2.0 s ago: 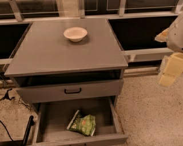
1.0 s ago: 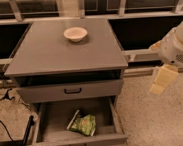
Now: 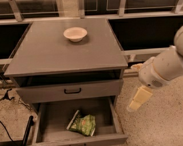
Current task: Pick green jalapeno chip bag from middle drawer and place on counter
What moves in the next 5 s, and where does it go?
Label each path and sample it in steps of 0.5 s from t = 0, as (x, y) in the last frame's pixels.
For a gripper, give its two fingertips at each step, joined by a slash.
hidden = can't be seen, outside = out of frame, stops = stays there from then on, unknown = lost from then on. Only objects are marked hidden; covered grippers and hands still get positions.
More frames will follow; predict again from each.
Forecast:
robot gripper: (130, 111)/(131, 67) (143, 104)/(142, 57) (157, 97)/(154, 48) (143, 107)/(143, 62) (129, 117)/(132, 76) (127, 119)/(131, 78) (123, 123)/(127, 84) (114, 122)/(119, 93) (106, 123)/(111, 100) (101, 128)/(107, 103) (101, 126)/(106, 105)

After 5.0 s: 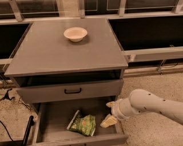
green jalapeno chip bag: (82, 124) (82, 124) (82, 124) (82, 124) (82, 124) (81, 124) (78, 125) (79, 124) (80, 122) (83, 118) (87, 115)
robot gripper: (101, 126)/(106, 105) (96, 129)/(102, 107) (92, 130)/(98, 109) (87, 130)/(94, 111) (84, 131)/(91, 112) (83, 131)/(89, 115) (84, 126)/(87, 120) (84, 125)/(87, 120) (84, 122)/(87, 117) (86, 118)/(88, 113) (91, 115)/(93, 110)

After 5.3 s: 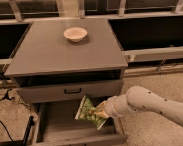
green jalapeno chip bag: (90, 113) (91, 113) (91, 111) (93, 105) (94, 98) (97, 89) (100, 71) (102, 53) (97, 45) (90, 43) (85, 47)
robot gripper: (94, 113)/(96, 107) (95, 113)/(97, 107) (95, 111)/(97, 105) (96, 104)/(98, 97) (98, 97)/(100, 90) (100, 87)/(102, 81) (105, 68)/(107, 62) (107, 49)/(110, 43) (102, 42)/(106, 37) (96, 42)/(100, 38) (91, 48)/(95, 44)

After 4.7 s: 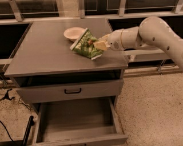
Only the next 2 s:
green jalapeno chip bag: (87, 45) (85, 48) (85, 48) (83, 52) (80, 56)
robot gripper: (93, 44)/(98, 40) (91, 49)/(95, 45) (90, 52)/(93, 48) (87, 57)/(97, 45) (84, 62)/(101, 42)

